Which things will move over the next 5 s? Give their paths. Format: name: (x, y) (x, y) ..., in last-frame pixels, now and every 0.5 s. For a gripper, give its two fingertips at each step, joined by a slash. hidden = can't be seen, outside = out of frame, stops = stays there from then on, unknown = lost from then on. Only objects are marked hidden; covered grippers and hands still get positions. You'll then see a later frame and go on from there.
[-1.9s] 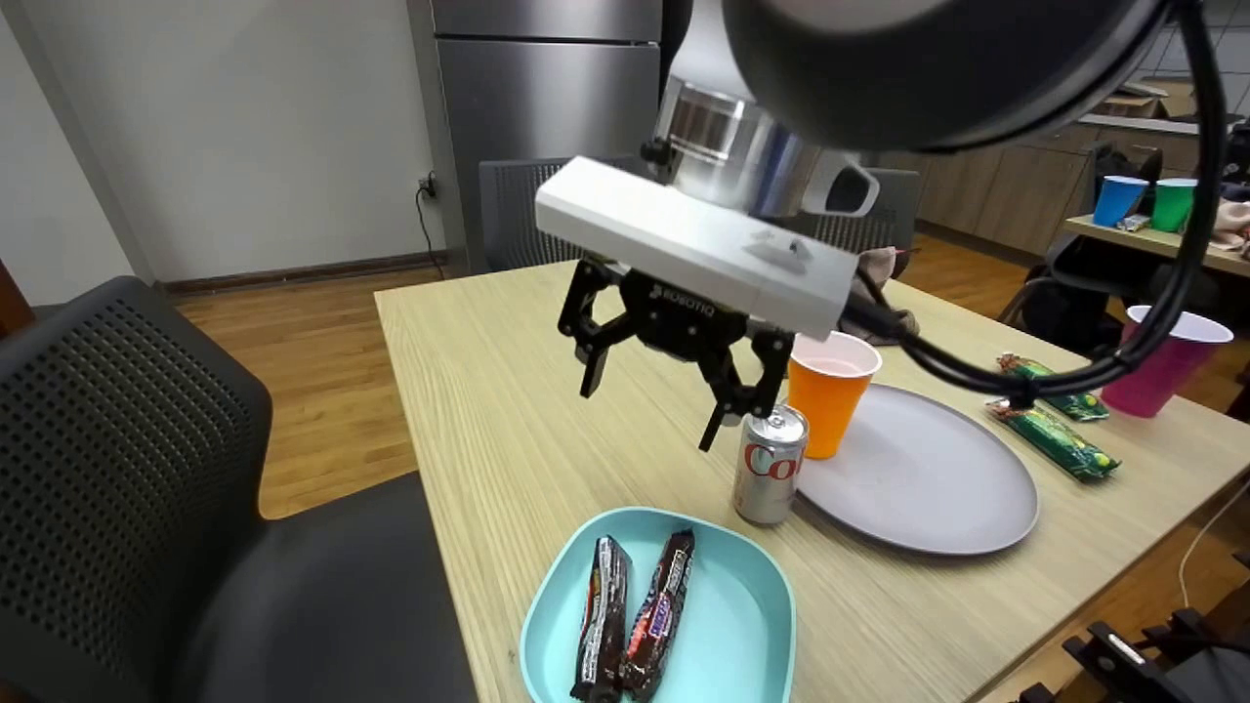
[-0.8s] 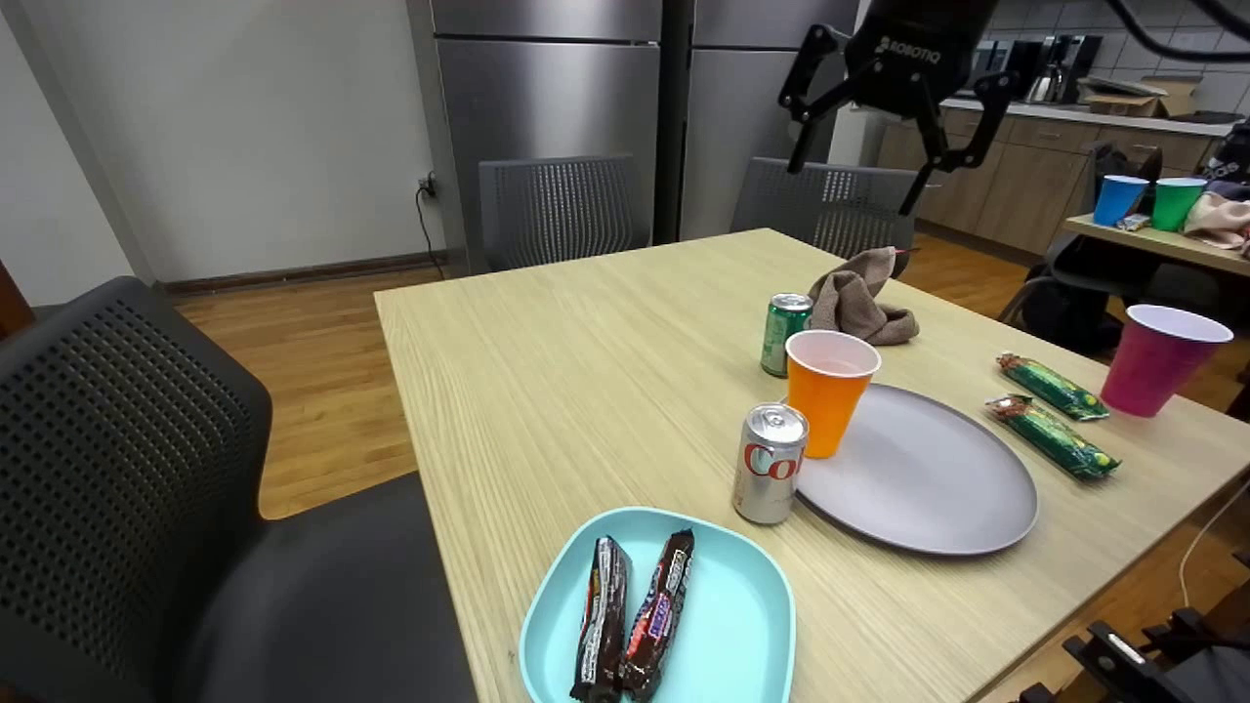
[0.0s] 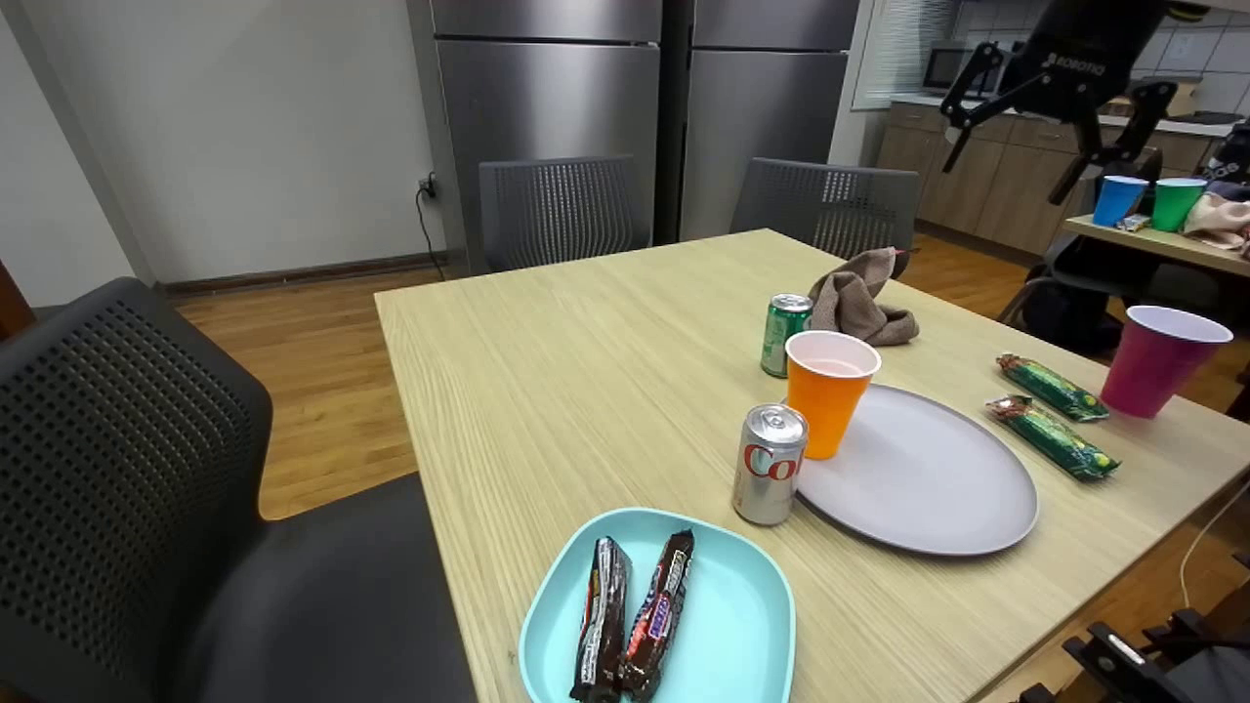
gripper: (1048, 200)/(949, 173) (1088, 231)/(993, 218) (1087, 234)/(992, 221) (1117, 275)/(1028, 273) (1129, 317)/(1054, 325) (1114, 358)/(1045, 370) (1107, 391)/(1042, 405) (1117, 413)/(1053, 430) (1110, 419)/(1048, 436) stops

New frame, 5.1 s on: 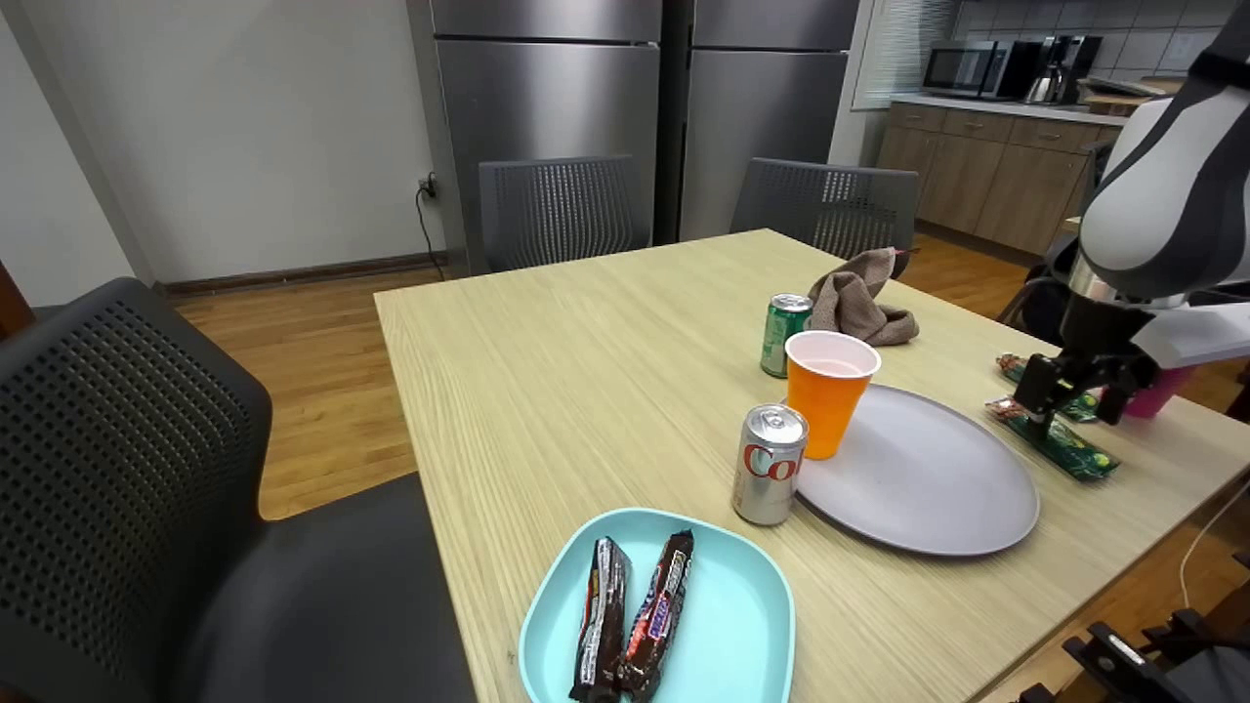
green granola bar: (1055, 437) (1055, 437) (1055, 437) (1056, 436) (1060, 434) (1085, 422) (1099, 413) (1094, 403) (1035, 388) (977, 373) (921, 365)
gripper: (1101, 419)/(1039, 437) (1099, 418)/(1037, 436) (1090, 423)/(1030, 441) (1069, 435)/(1038, 444) (1067, 432)/(1042, 440) (1096, 419)/(1073, 428) (1103, 408)/(1083, 420) (1096, 397)/(1079, 410) (1049, 377)/(1035, 391) (985, 351)/(972, 366) (922, 358)/(910, 375)

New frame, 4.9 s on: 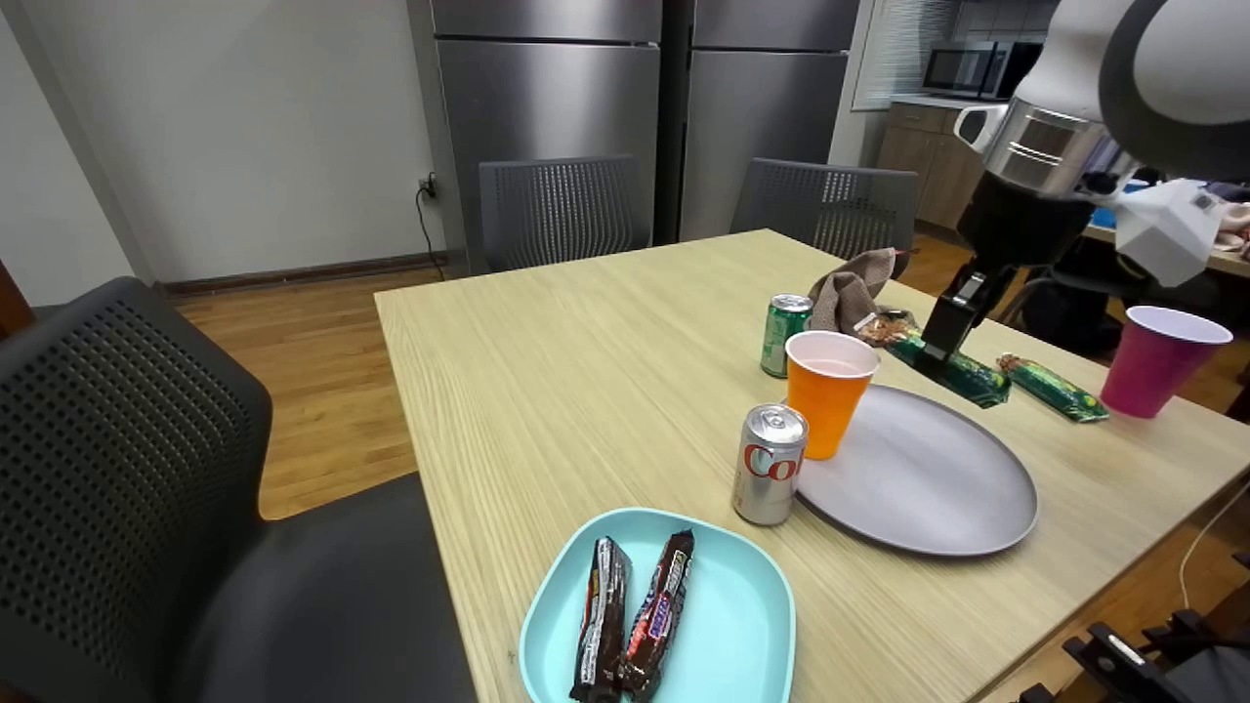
green granola bar: (934, 361) (886, 375) (843, 397) (813, 439) (799, 498) (792, 563) (767, 587) (738, 568) (720, 555) (707, 560) (701, 582)
gripper: (938, 354)/(926, 371) (884, 365)/(872, 383) (840, 382)/(828, 404) (814, 421)/(804, 449) (798, 478)/(790, 514) (793, 541)/(788, 584) (765, 565)/(760, 609) (736, 544)/(731, 585) (721, 540)/(716, 579) (712, 530)/(705, 579) (730, 493)/(716, 579)

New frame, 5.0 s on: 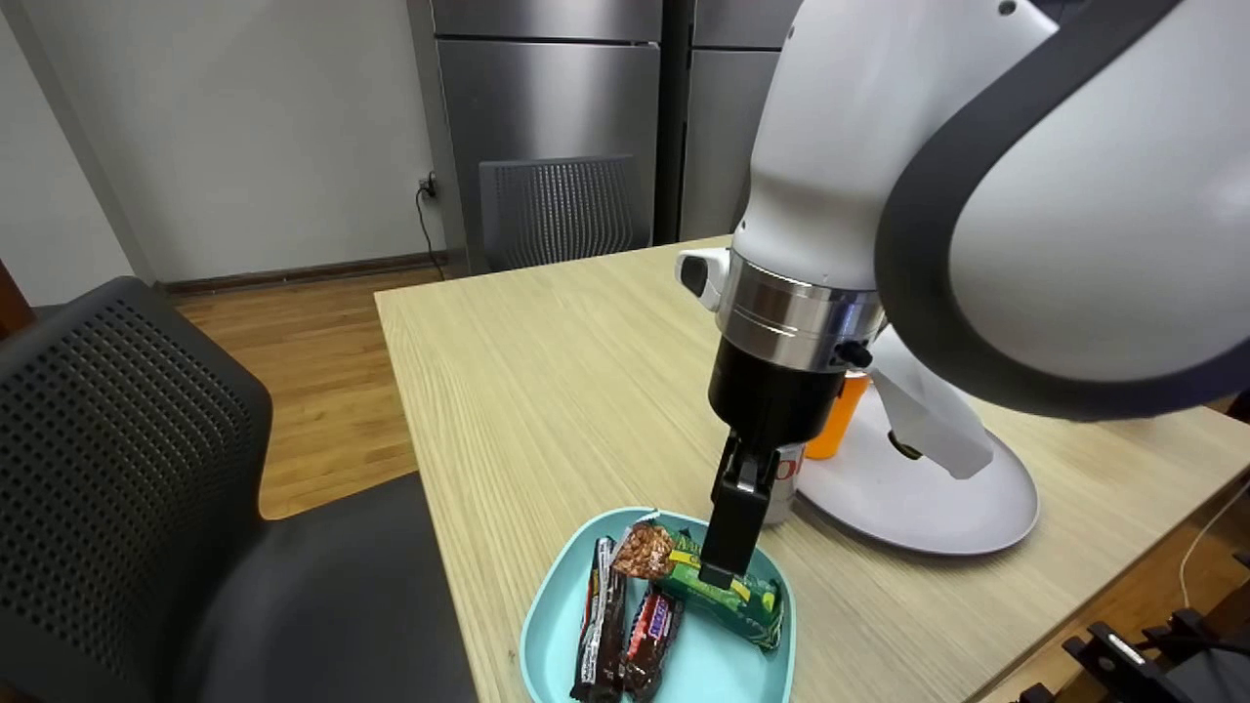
gripper: (730, 493)/(716, 579) (732, 455)/(716, 537) (757, 410)/(747, 494) (808, 328)/(795, 399) (910, 284)/(887, 331) (1040, 237)/(1013, 266) (1134, 228)/(1094, 241) (1141, 244)/(1091, 253) (1147, 248)/(1096, 256) (1178, 255)/(1120, 261) (1180, 267)/(1117, 268)

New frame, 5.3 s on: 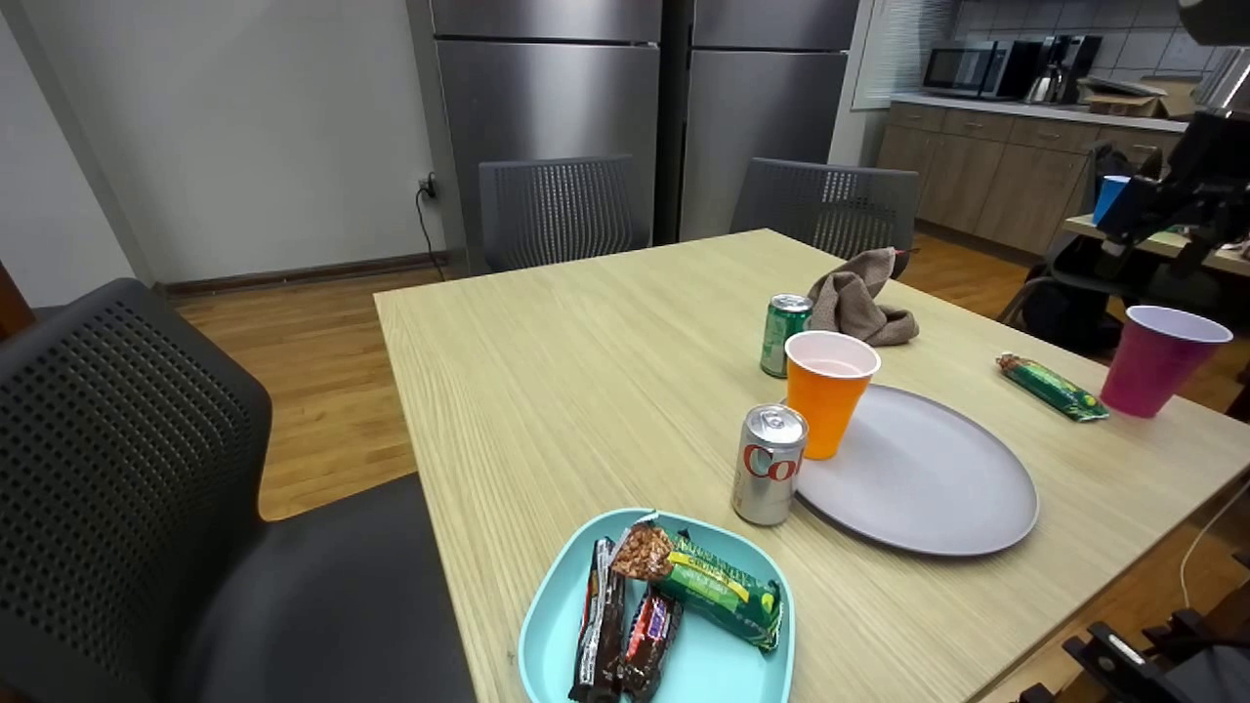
magenta plastic cup: (1158, 359) (1158, 359) (1154, 359) (1143, 352) (1134, 348) (1130, 338) (1132, 310) (1118, 299) (1088, 307) (1045, 317) (1000, 327)
gripper: (1174, 276)/(1111, 277) (1146, 305)/(1083, 306) (1133, 319)/(1071, 321) (1115, 326)/(1081, 327) (1104, 321)/(1100, 322) (1112, 313)/(1108, 313) (1120, 281)/(1117, 282) (1123, 251)/(1119, 252) (1089, 270)/(1087, 272) (1054, 297)/(1052, 299) (1000, 298)/(999, 300)

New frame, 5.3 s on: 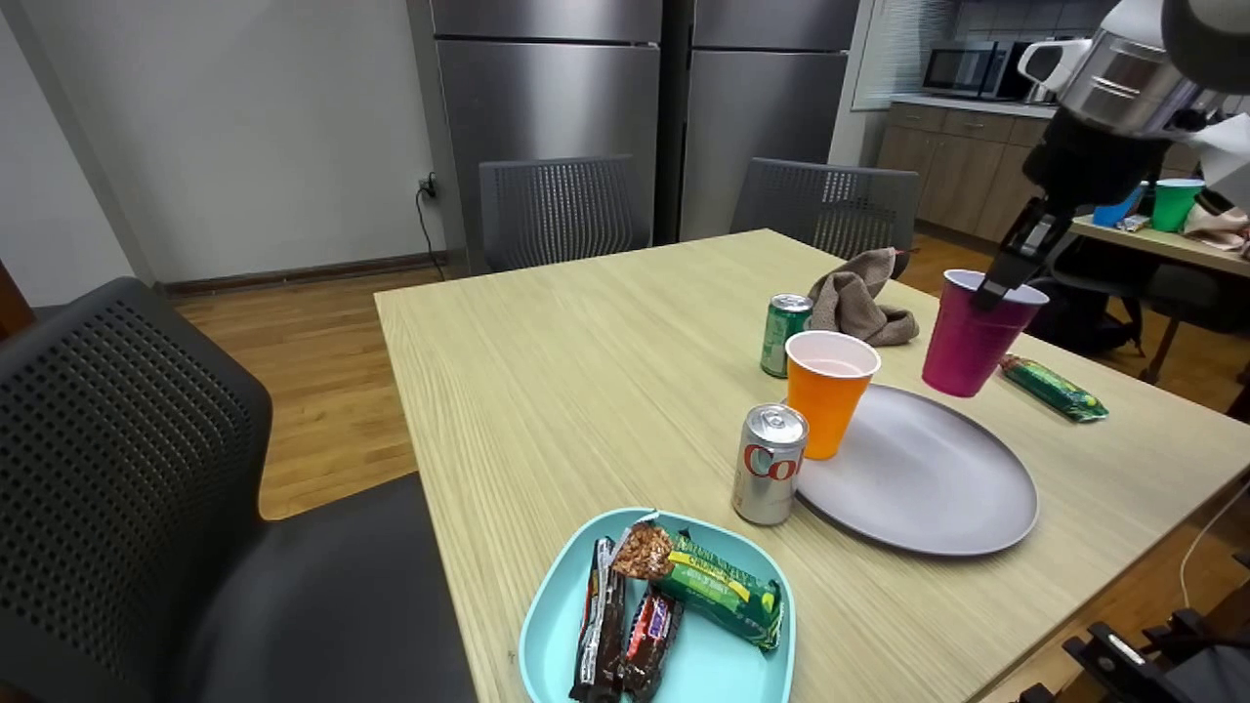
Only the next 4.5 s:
magenta plastic cup: (976, 332) (968, 347) (960, 361) (952, 376) (949, 391) stops
gripper: (981, 304)/(980, 306) (967, 323)/(966, 326) (959, 342)/(959, 345) (954, 357)/(954, 360) (944, 350)/(942, 377) (951, 315)/(940, 360) (1011, 276)/(990, 308) (1104, 239)/(1066, 253) (1144, 228)/(1088, 232) (1142, 231)/(1086, 234)

